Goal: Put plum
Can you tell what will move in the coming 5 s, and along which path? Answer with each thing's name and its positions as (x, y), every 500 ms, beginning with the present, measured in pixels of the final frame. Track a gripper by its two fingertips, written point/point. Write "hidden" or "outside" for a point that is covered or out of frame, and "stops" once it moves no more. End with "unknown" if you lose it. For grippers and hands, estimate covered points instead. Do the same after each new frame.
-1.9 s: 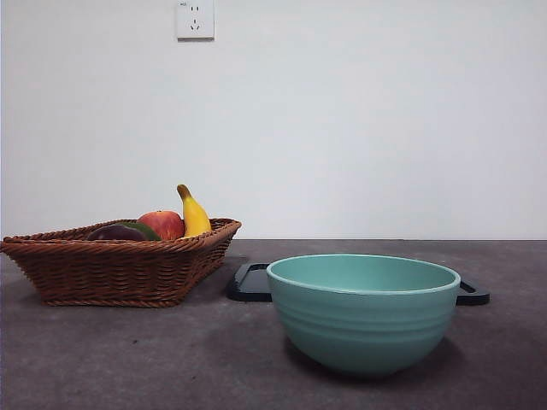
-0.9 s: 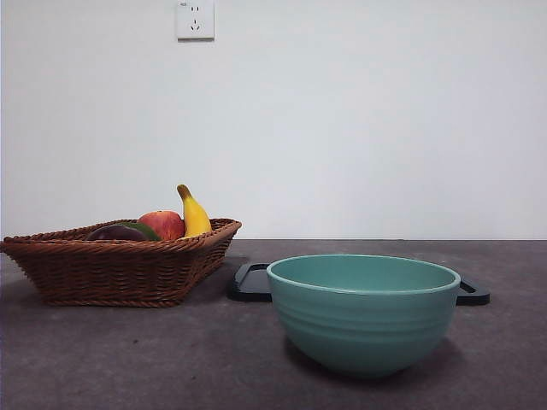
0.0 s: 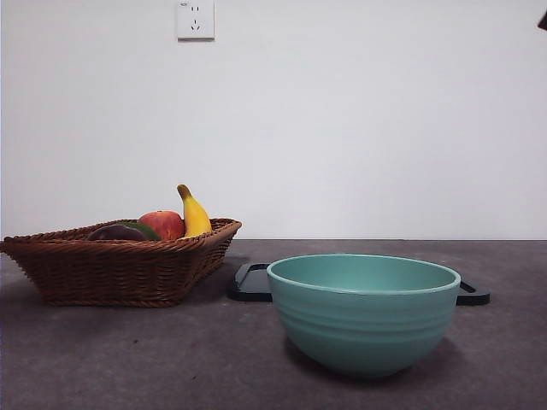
dark red plum: (117, 252) (117, 252) (117, 252) (117, 252) (132, 198) (214, 143) (330, 190) (361, 285) (364, 302) stops
left gripper: outside (14, 72)/(75, 26) (76, 144)/(133, 127) (102, 235)/(153, 233) (117, 200)/(167, 199) (196, 154)/(253, 141) (310, 207)/(377, 194) (341, 294)/(411, 297) (348, 267)/(418, 263) (302, 140)/(362, 119) (137, 20)/(179, 0)
right gripper: (539, 26)/(545, 56) (543, 33)/(545, 73) (544, 34)/(545, 77) (545, 35)/(545, 78) outside outside outside outside outside outside outside

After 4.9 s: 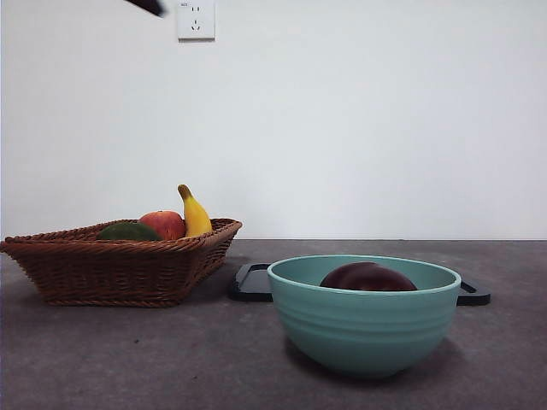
dark red plum: (368, 302) (367, 302) (367, 302) (367, 302) (367, 302) (367, 302) (373, 300) (376, 281) (354, 199) (339, 164) (334, 191)
teal bowl: (363, 313) (363, 313) (363, 313) (363, 313) (363, 313) (363, 313) (370, 313) (372, 292) (344, 209) (330, 174) (330, 198)
left gripper: (162, 15)/(205, 0) (36, 40)/(76, 0) (8, 45)/(48, 0) stops
right gripper: outside outside outside (450, 93)/(503, 137) (417, 191)/(470, 215) (412, 259)/(458, 274) (420, 293)/(447, 299) (420, 271)/(432, 272) (394, 193)/(405, 194) (375, 163)/(385, 165) (368, 188)/(377, 189)

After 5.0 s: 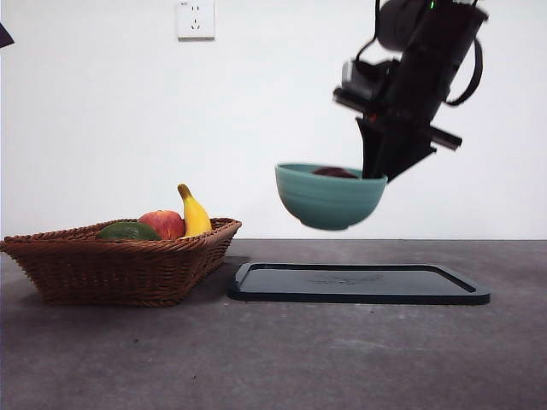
dark red plum: (334, 189) (336, 233) (336, 249) stops
teal bowl: (330, 196) (333, 239) (333, 256) stops
left gripper: (12, 44)/(51, 0) (12, 44)/(51, 0) (12, 44)/(51, 0) (12, 44)/(51, 0) (12, 44)/(51, 0) (15, 42)/(54, 0) (26, 38)/(63, 0) (29, 36)/(67, 0) (29, 36)/(67, 0) (29, 36)/(67, 0) (45, 30)/(82, 0)
right gripper: (368, 186)/(377, 187) (368, 230)/(377, 231) (370, 247)/(379, 248) (361, 236)/(388, 244) (381, 116)/(410, 127) (395, 28)/(426, 42) outside (531, 4)/(541, 9) outside outside outside

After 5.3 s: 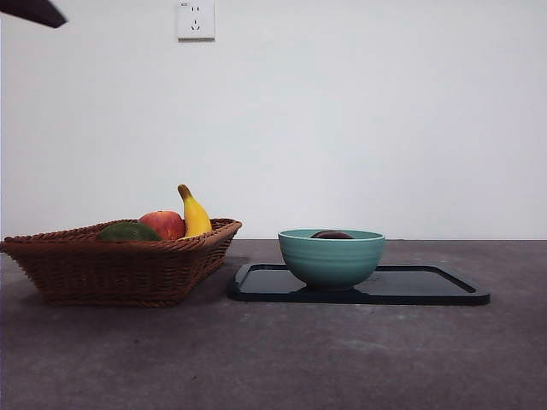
dark red plum: (332, 251) (332, 251) (332, 251) (332, 251) (332, 251) (330, 251) (332, 251) (332, 251) (332, 251) (316, 158) (201, 59)
left gripper: (64, 23)/(99, 0) (179, 21)/(218, 2) (269, 123)/(316, 98) (305, 204)/(350, 194) (317, 246)/(358, 243) (320, 252)/(360, 252) (326, 252)/(368, 252) (324, 256)/(366, 256) (320, 261)/(359, 263) (312, 160)/(352, 159) (194, 64)/(241, 57)

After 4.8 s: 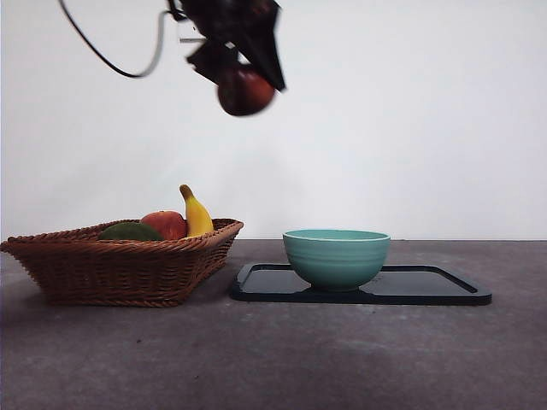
dark red plum: (245, 91) (128, 9) (112, 200) (122, 237) (124, 248) stops
left gripper: (239, 96)/(283, 90) (118, 15)/(171, 6) (107, 204)/(157, 205) (118, 224)/(164, 229) (119, 189)/(168, 188) (98, 93)/(144, 42) (75, 78)/(121, 14) stops
right gripper: outside outside outside outside outside outside outside (418, 44)/(467, 74) (381, 149)/(425, 166) (362, 225)/(401, 235) (368, 238)/(387, 241)

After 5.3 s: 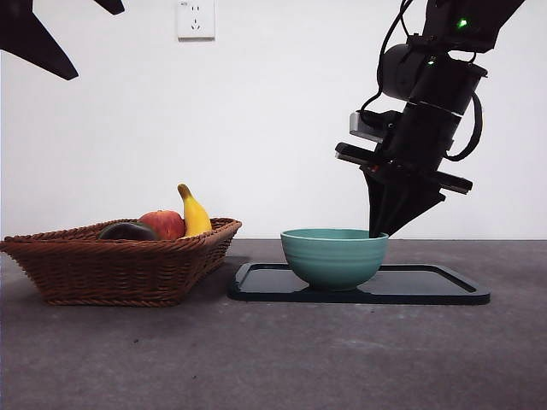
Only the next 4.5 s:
teal bowl: (334, 259) (335, 242) (371, 111) (381, 113) (367, 269) (366, 313) stops
left gripper: (74, 78)/(121, 12) (73, 79)/(119, 13) (73, 79)/(119, 13) (73, 79)/(119, 13) (73, 79)/(119, 13) (73, 79)/(119, 13) (73, 79)/(119, 13) (72, 79)/(119, 13) (70, 79)/(115, 15) (81, 60)/(98, 38)
right gripper: (373, 240)/(379, 240) (374, 220)/(381, 220) (415, 89)/(425, 90) (433, 84)/(446, 85) (414, 232)/(427, 234) (400, 184)/(424, 196) (381, 63)/(421, 90) outside outside outside

